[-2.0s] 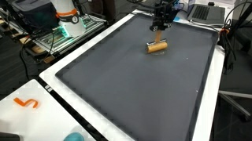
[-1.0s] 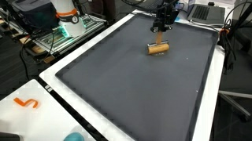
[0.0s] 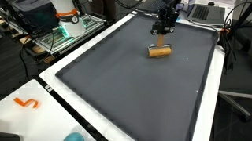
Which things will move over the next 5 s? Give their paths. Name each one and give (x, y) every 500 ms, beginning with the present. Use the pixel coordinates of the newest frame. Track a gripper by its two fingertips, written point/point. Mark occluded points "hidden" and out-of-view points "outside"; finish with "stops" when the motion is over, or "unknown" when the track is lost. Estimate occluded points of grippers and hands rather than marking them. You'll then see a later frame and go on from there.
wooden hand roller: (159, 48) (160, 52) (161, 56) (163, 60) (162, 61) (163, 56) (170, 36) (172, 22) (172, 18) stops
gripper: (164, 35)/(160, 32) (164, 37)/(161, 34) (165, 42)/(162, 39) (167, 46)/(164, 42) (166, 47)/(163, 43) (166, 40)/(164, 37) (173, 18)/(172, 14) (172, 6)/(173, 1) (171, 4)/outside (169, 5)/outside (169, 5)/outside

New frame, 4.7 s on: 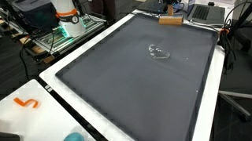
wooden hand roller: (171, 17) (170, 18) (169, 19) (168, 20) (165, 23) (161, 24) (158, 24) (154, 26) (150, 29) (147, 32) (144, 36)
gripper: (169, 4)/outside (168, 6)/(171, 1) (168, 8)/(171, 2) (167, 8)/(170, 3) (165, 9)/(168, 5) (161, 8)/(165, 5) (159, 6)/(164, 3) (155, 4)/(160, 3) (151, 6)/(157, 5) (148, 8)/(154, 8) (146, 12)/(151, 12)

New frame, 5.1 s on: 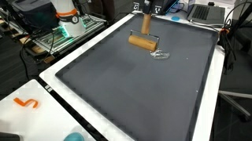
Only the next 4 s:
wooden hand roller: (144, 36) (144, 38) (148, 37) (152, 36) (156, 35) (161, 29) (165, 21) (167, 14) (167, 11)
gripper: (146, 14)/(151, 13) (146, 16)/(150, 15) (150, 18)/(154, 17) (155, 21)/(157, 18) (159, 18)/(160, 15) (164, 12)/(164, 9) (169, 2)/outside outside outside

